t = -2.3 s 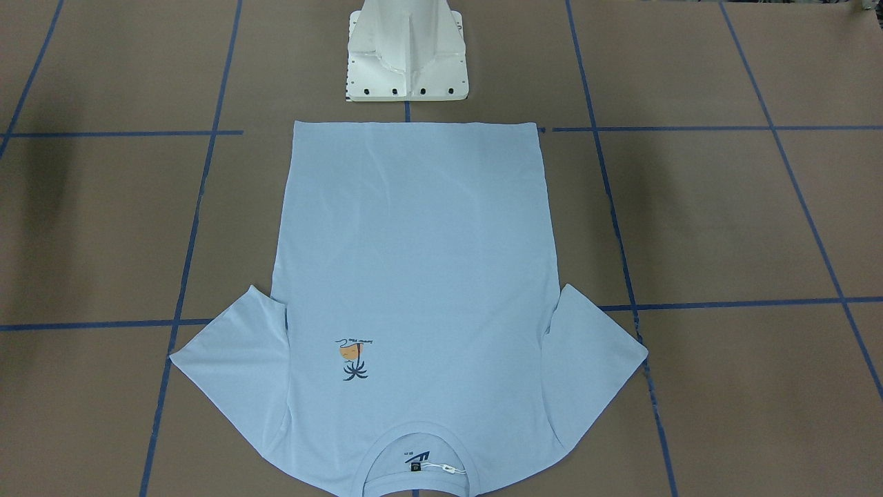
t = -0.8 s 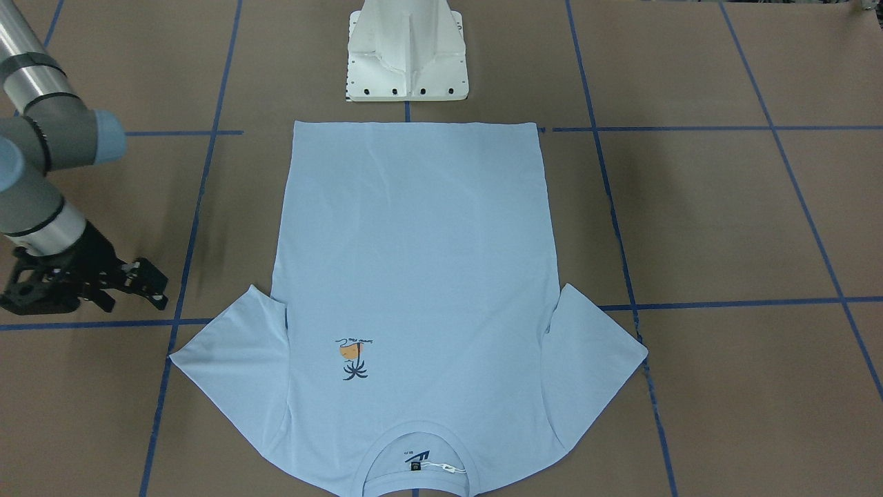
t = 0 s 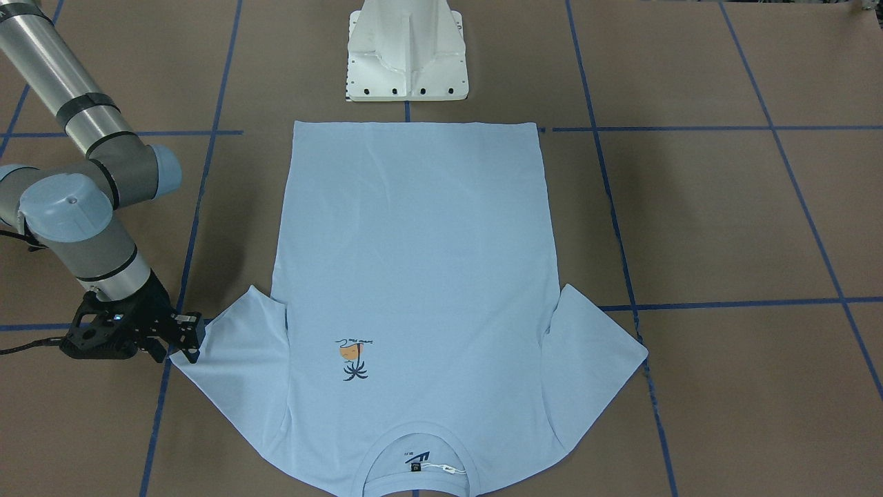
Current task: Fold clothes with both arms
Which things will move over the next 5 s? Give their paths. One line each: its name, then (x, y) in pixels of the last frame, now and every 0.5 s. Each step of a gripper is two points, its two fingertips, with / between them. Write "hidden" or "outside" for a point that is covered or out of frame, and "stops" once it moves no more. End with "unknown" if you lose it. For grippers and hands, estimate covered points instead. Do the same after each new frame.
robot's left gripper: outside outside outside outside outside (849, 265)/(799, 254) (725, 323)/(680, 317) (663, 342)/(628, 341) (657, 351)/(624, 352) (656, 355)/(625, 355) (644, 353)/(623, 353)
robot's right gripper: (198, 361)/(166, 361) (190, 365)/(162, 365) (187, 365)/(187, 365) (296, 355)/(296, 355) (376, 357)/(370, 356) (430, 331)/(383, 330) (407, 300)/(355, 302) (393, 296)/(342, 299) stops

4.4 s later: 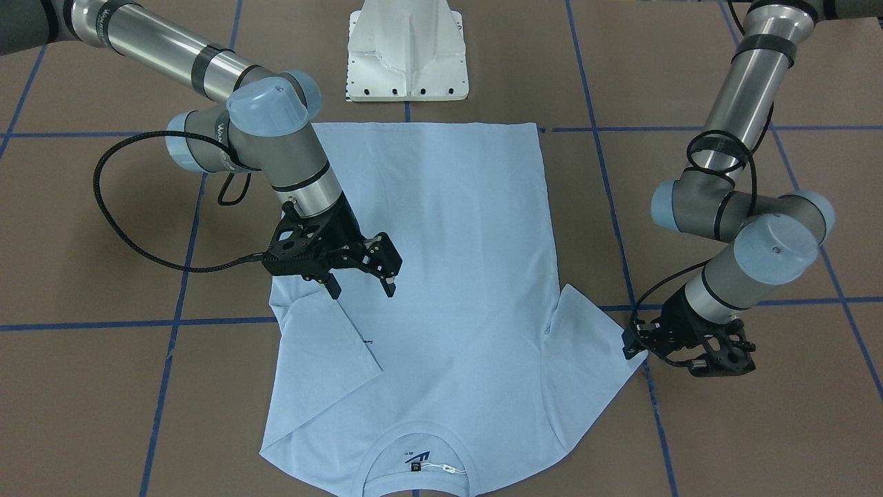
robot's left gripper: (657, 355)/(626, 355) (647, 353)/(622, 353) (617, 357)/(616, 357) (534, 351)/(533, 351) (510, 353)/(492, 353) (501, 313)/(455, 311) (512, 266)/(469, 259) (519, 264)/(476, 258) (520, 264)/(477, 258) (520, 264)/(477, 258) (515, 256)/(473, 252)
robot's right gripper: (393, 296)/(342, 298) (391, 296)/(340, 298) (385, 297)/(335, 299) (382, 298)/(332, 300) (380, 298)/(330, 300) (361, 258)/(313, 260) (339, 166)/(297, 163) (325, 135)/(293, 124) (320, 131)/(293, 120) (311, 132)/(293, 125) (301, 125)/(300, 124)

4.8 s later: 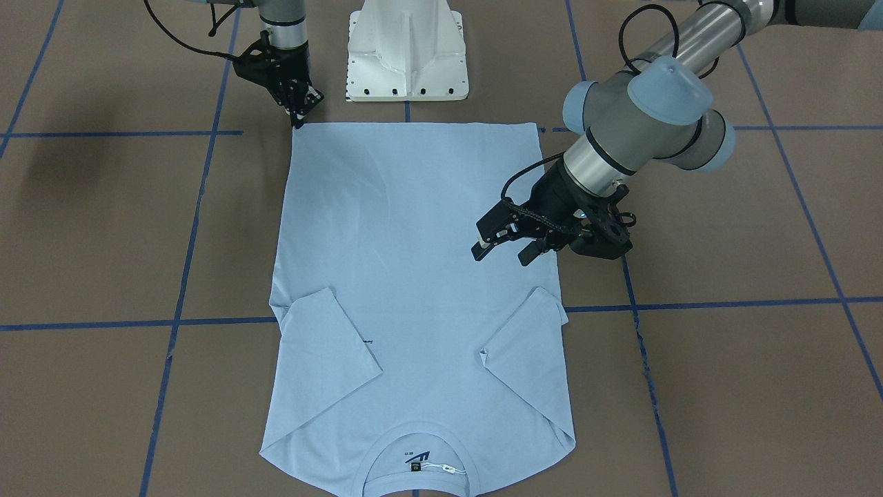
robot's left gripper: (519, 263)/(476, 257) (511, 212)/(472, 213) (538, 144)/(505, 154) (544, 123)/(517, 135) (539, 121)/(517, 131) (526, 124)/(525, 125) (520, 107)/(519, 107) (538, 116)/(519, 125) (539, 123)/(517, 133) (537, 128)/(521, 136) (521, 126)/(521, 126)

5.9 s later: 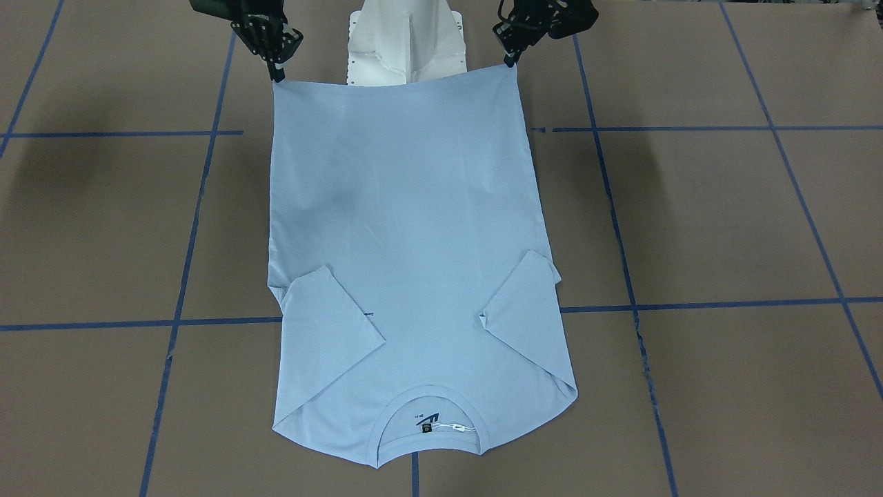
light blue T-shirt: (417, 282) (419, 307) (423, 328) (429, 340) stops
robot's left gripper: (508, 70)/(507, 71) (533, 157)/(532, 157) (575, 260)/(575, 260) (584, 333)/(583, 333) (592, 361)/(592, 361) (588, 372)/(588, 372) (593, 376)/(587, 378) (592, 378)/(582, 381) (581, 369)/(572, 371) stops
robot's right gripper: (280, 84)/(280, 84) (280, 167)/(279, 167) (262, 289)/(261, 288) (276, 360)/(275, 360) (286, 394)/(285, 394) (282, 408)/(281, 407) (281, 410)/(279, 409) (311, 395)/(276, 384) (294, 302)/(261, 292) (299, 259)/(268, 248) (295, 258)/(271, 249)

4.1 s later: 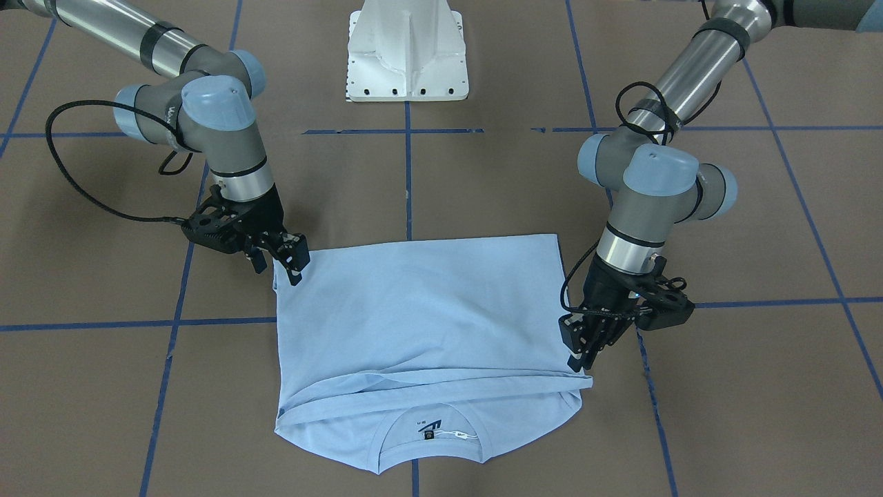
light blue T-shirt: (429, 347) (429, 347) (429, 347) (429, 347) (401, 315) (360, 268) (344, 246) (336, 232) (330, 222) stops
robot's left gripper: (583, 368)/(573, 370) (583, 365)/(574, 367) (586, 364)/(576, 367) (591, 364)/(582, 366) (594, 363)/(585, 365) (589, 358)/(579, 360) (567, 318)/(555, 319) (519, 230)/(506, 231) (488, 177)/(469, 184) (481, 181)/(464, 188) (479, 188)/(467, 193)
robot's right gripper: (297, 285)/(264, 274) (297, 257)/(267, 246) (294, 259)/(272, 251) (290, 261)/(284, 259) (284, 249)/(283, 249) (253, 152)/(252, 152) (266, 89)/(264, 88) (288, 93)/(259, 86) (278, 158)/(243, 148) (275, 177)/(239, 167) (277, 179)/(241, 170)

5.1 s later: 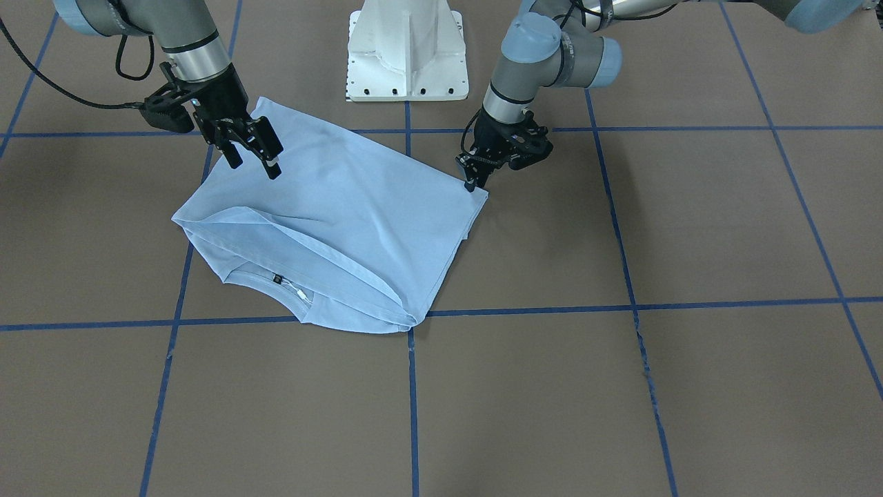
light blue T-shirt: (330, 222) (363, 252) (397, 281) (423, 305) (427, 311) (431, 317) stops
robot's left gripper: (478, 191)/(469, 194) (489, 211)/(489, 211) (531, 285)/(531, 285) (544, 408)/(544, 409) (554, 394)/(540, 400) (553, 367)/(537, 372) (540, 357)/(524, 362) stops
robot's right gripper: (277, 180)/(241, 170) (275, 183)/(239, 173) (285, 182)/(249, 173) (302, 180)/(266, 172) (346, 188)/(308, 181) (372, 187)/(335, 190) (380, 201)/(354, 208) (375, 209)/(352, 215) (371, 213)/(350, 219) (369, 213)/(351, 219) (362, 215)/(355, 216)

